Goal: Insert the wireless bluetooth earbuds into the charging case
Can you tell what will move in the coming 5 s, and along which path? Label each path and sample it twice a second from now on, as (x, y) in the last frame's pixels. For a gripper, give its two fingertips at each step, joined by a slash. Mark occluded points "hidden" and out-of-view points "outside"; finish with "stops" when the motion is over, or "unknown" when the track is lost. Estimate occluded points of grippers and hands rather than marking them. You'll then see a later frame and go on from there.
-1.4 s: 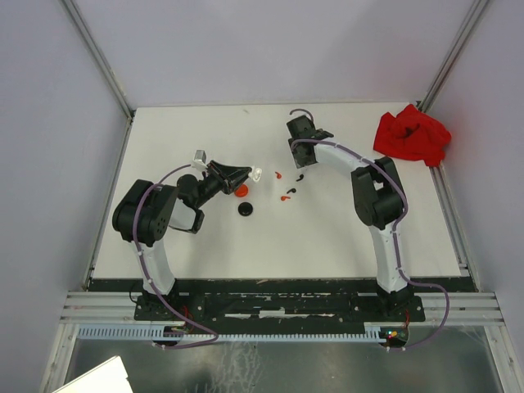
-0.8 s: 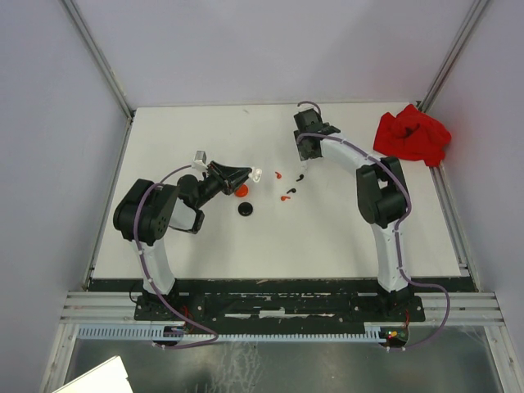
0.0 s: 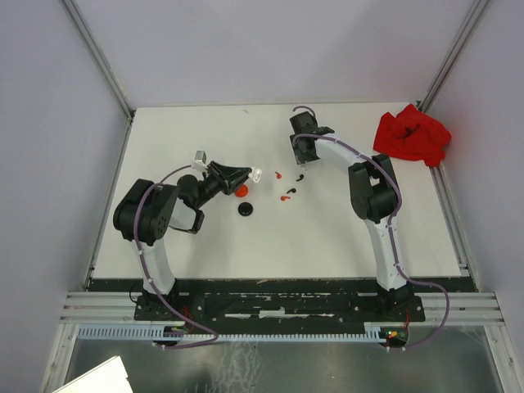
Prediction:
white charging case: (256, 174) (256, 175) (256, 176) (255, 177) (255, 177) (255, 177) (255, 177) (255, 177) (256, 177) (262, 177) (268, 176)
white earbud: (304, 167) (304, 167) (304, 167) (304, 167) (304, 167) (304, 167) (304, 167) (304, 167) hidden (292, 156) (289, 152)
robot's left gripper: (251, 172)/(250, 169) (251, 172)/(250, 170) (251, 173)/(250, 170) (250, 174)/(250, 171) (250, 174)/(250, 171) (250, 174)/(250, 171) (250, 174)/(250, 171) (250, 174)/(250, 171) (250, 174)/(250, 171) (257, 175)/(257, 172) (262, 172)/(262, 170)
robot's right gripper: (306, 160)/(324, 155) (308, 164)/(326, 160) (309, 171)/(327, 167) (308, 166)/(325, 163) (298, 160)/(311, 157) (299, 169)/(311, 166) (299, 170)/(308, 168) (300, 170)/(305, 168) (303, 167)/(303, 167) (297, 143)/(297, 143) (290, 151)/(290, 151)

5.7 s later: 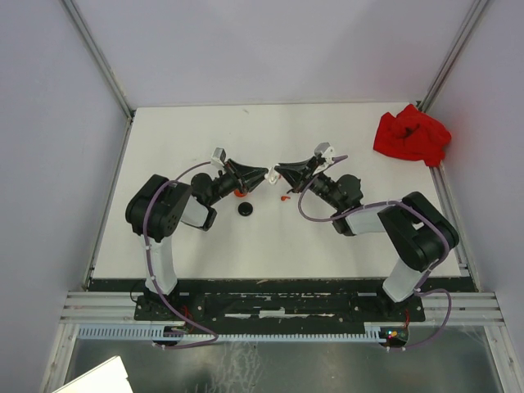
white earbud: (277, 167) (275, 170) (275, 171) (276, 172) (277, 173) (277, 173) (276, 173) (276, 174) (275, 175) stops
robot's right gripper: (277, 166)/(277, 166) (276, 171)/(276, 171) (275, 171)/(275, 171) (277, 172)/(277, 172) (279, 172)/(279, 172) (279, 172)/(279, 172) (278, 172)/(280, 171) (277, 175)/(281, 171) (288, 160)/(297, 154) (296, 169)/(314, 165) (282, 185)/(299, 178)

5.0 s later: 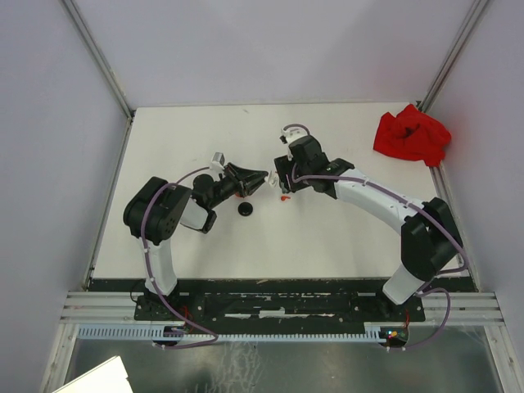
white charging case: (273, 179) (273, 179) (275, 174) (278, 165) (282, 166) (281, 167) (275, 164) (262, 161) (254, 158) stops
white earbud: (273, 179) (274, 179) (275, 175) (278, 166) hidden hidden hidden hidden hidden hidden hidden
robot's left gripper: (267, 176)/(267, 173) (268, 176)/(268, 173) (267, 171)/(267, 168) (274, 163)/(274, 159) (278, 166)/(278, 162) (278, 168)/(277, 165) (267, 161)/(267, 157) (250, 155)/(252, 152) (247, 156)/(249, 153) (243, 159)/(252, 148) (218, 165)/(228, 153)
robot's right gripper: (281, 184)/(299, 178) (281, 180)/(299, 174) (292, 187)/(311, 179) (285, 185)/(303, 177) (281, 179)/(300, 171) (287, 173)/(308, 165) (301, 170)/(323, 165) (304, 172)/(326, 168) (301, 171)/(323, 167) (299, 172)/(320, 167) (270, 181)/(288, 172)

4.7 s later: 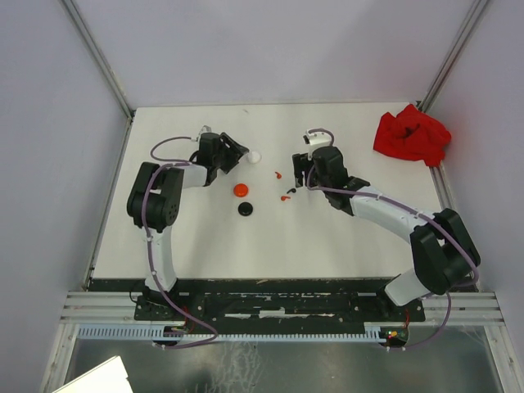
robot's left gripper: (237, 161)/(246, 150) (214, 168)/(224, 156) (203, 171)/(212, 158) (198, 174)/(206, 161) (197, 174)/(205, 162) (196, 173)/(204, 161) (194, 174)/(202, 161) (191, 173)/(198, 160) (190, 173)/(198, 160) stops
robot's right gripper: (295, 173)/(315, 167) (261, 189)/(277, 179) (245, 197)/(260, 185) (249, 193)/(265, 182) (250, 195)/(266, 184) (250, 191)/(266, 180) (246, 185)/(262, 175) (238, 177)/(255, 167) (244, 171)/(261, 162) (231, 192)/(248, 180) (231, 199)/(247, 186)

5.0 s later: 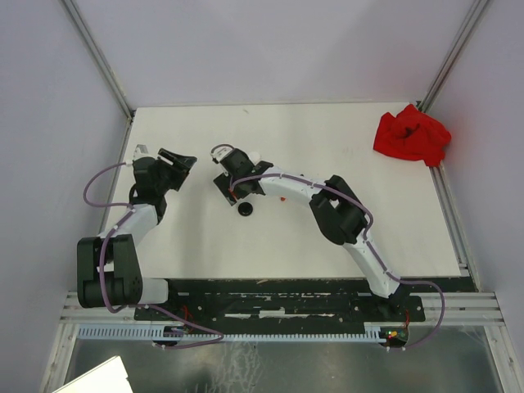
orange charging case: (234, 189) (234, 189) hidden hidden (257, 173) (260, 188) stops
robot's left gripper: (187, 172)/(194, 159) (185, 172)/(192, 159) (185, 172)/(192, 159) (191, 173)/(198, 161) (213, 172)/(220, 163) (244, 178)/(250, 172) (250, 188)/(255, 183) (254, 189)/(258, 184) (255, 187)/(258, 184) stops
robot's right gripper: (231, 199)/(247, 186) (229, 196)/(244, 184) (232, 193)/(242, 185) (243, 191)/(253, 184) (255, 180)/(264, 171) (258, 195)/(266, 185) (258, 194)/(266, 184) (257, 194)/(265, 183) (258, 194)/(266, 184) (257, 194)/(265, 183) (257, 195)/(269, 180)

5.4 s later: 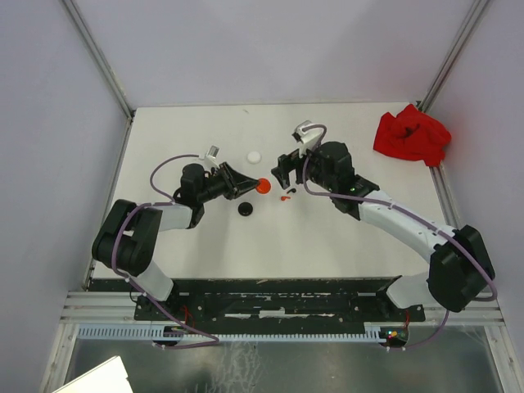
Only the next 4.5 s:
orange charging case: (263, 186) (267, 182) (263, 176) (252, 168) (243, 165) (236, 167) (229, 169) (223, 169) (219, 168) (218, 168)
robot's left gripper: (257, 185)/(259, 183) (262, 181)/(264, 179) (264, 179)/(266, 177) (259, 170)/(260, 168) (241, 165)/(241, 162) (236, 163)/(236, 161) (225, 169)/(224, 166) (216, 168)/(215, 166) stops
robot's right gripper: (272, 171)/(294, 156) (277, 175)/(301, 165) (274, 184)/(297, 175) (278, 183)/(302, 175) (286, 187)/(301, 180) (283, 196)/(292, 188) (280, 196)/(287, 188) (280, 202)/(286, 194) stops

